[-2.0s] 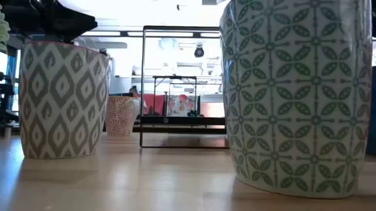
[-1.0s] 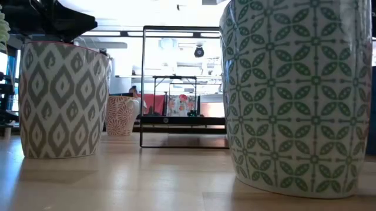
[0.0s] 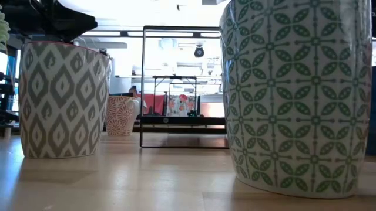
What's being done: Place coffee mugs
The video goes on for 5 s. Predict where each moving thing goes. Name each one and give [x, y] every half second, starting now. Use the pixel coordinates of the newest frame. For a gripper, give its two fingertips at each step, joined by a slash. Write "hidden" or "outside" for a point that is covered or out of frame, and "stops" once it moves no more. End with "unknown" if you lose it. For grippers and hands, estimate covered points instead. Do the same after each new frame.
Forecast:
robot's left gripper: [97, 24]/[96, 21] [97, 24]/[96, 21] [99, 29]/[98, 26] [98, 22]/[97, 19] [97, 12]/[95, 8] [104, 1]/outside [115, 6]/outside stops
robot's right gripper: [310, 4]/[301, 13] [310, 4]/[301, 13] [304, 6]/[296, 15] [298, 9]/[292, 18] [293, 19]/[288, 27] [289, 5]/[286, 13] [287, 24]/[288, 29] [300, 67]/[302, 67] [295, 93]/[300, 94] [296, 109]/[300, 108] [298, 120]/[302, 118]

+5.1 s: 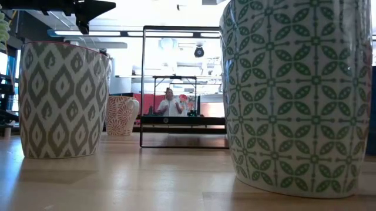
yellow mug: hidden hidden hidden [224, 76] [215, 89] [214, 95] [215, 99] [216, 102] stops
robot's left gripper: [115, 3]/outside [115, 4]/outside [116, 8]/outside [116, 17]/[115, 9] stops
robot's right gripper: [297, 121]/[300, 120] [286, 109]/[286, 109] [246, 60]/[246, 60] [212, 74]/[212, 74] [202, 92]/[202, 92] [206, 96]/[206, 96] [206, 100]/[206, 100] [205, 105]/[205, 105] [203, 107]/[206, 107] [198, 89]/[204, 90] [197, 64]/[202, 66]

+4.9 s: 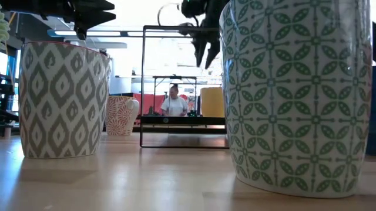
robot's left gripper: [116, 15]/[115, 7] [114, 11]/[111, 3] [115, 9]/[112, 1] [115, 37]/[115, 30] [118, 47]/[121, 41] [119, 85]/[121, 84] [118, 102]/[120, 103] [127, 107]/[128, 109] stops
robot's right gripper: [199, 69]/[204, 71] [203, 35]/[206, 36] [260, 31]/[262, 32] [282, 45]/[282, 49] [292, 50]/[292, 53] [295, 57]/[295, 60] [297, 59]/[297, 62] [300, 60]/[300, 63] stops

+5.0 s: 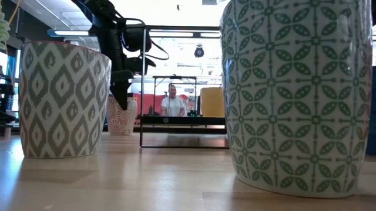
red and white patterned mug: [121, 115] [142, 94] [161, 89] [181, 95] [181, 96] [181, 96] [180, 101] [182, 103] stops
robot's left gripper: [125, 108]/[125, 108] [144, 81]/[144, 81] [167, 84]/[167, 84] [183, 87]/[184, 87] [181, 88]/[181, 88] [183, 89]/[183, 89] [182, 94]/[182, 94] [185, 96]/[185, 96] [189, 88]/[189, 88] [191, 77]/[192, 77] [146, 62]/[146, 60]
robot's right gripper: [301, 60]/[301, 63] [302, 60]/[301, 64] [299, 56]/[299, 60] [299, 52]/[298, 56] [299, 50]/[298, 55] [296, 45]/[295, 50] [296, 45]/[295, 50] [296, 45]/[295, 50] [297, 45]/[296, 50] [298, 45]/[297, 50] [297, 42]/[296, 47]

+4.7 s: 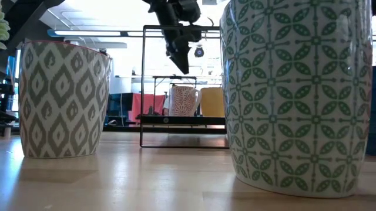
robot's left gripper: [184, 72]/[186, 72] [131, 45]/[131, 43] [90, 42]/[89, 38] [111, 45]/[110, 40] [116, 35]/[115, 29] [116, 37]/[115, 31] [115, 39]/[114, 33] [115, 39]/[114, 33] [114, 41]/[112, 35] stops
robot's right gripper: [299, 45]/[297, 50] [298, 37]/[296, 42] [298, 26]/[296, 31] [306, 32]/[304, 38] [331, 47]/[329, 54] [349, 73]/[346, 79] [349, 81]/[345, 84] [338, 90]/[335, 92] [342, 88]/[338, 90] [334, 75]/[331, 78] [336, 79]/[332, 81]

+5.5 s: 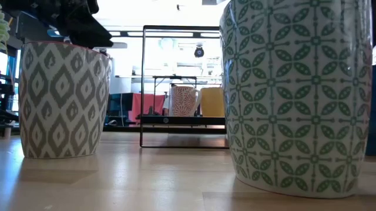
dark blue mug: [372, 111] [371, 109] [371, 105] [361, 96] hidden hidden [216, 76] [221, 84] [221, 92] [220, 94] [219, 97]
robot's left gripper: [113, 44]/[112, 38] [113, 44]/[111, 38] [113, 44]/[112, 39] [114, 46]/[113, 41] [113, 47]/[112, 43] [109, 53]/[108, 49] stops
robot's right gripper: [339, 87]/[335, 89] [340, 102]/[336, 103] [341, 108]/[340, 107] [330, 98]/[330, 98] [309, 65]/[309, 65] [254, 53]/[254, 53] [225, 68]/[225, 68] [234, 76]/[234, 76] [234, 84]/[234, 84] [232, 89]/[232, 89] [231, 89]/[231, 89]

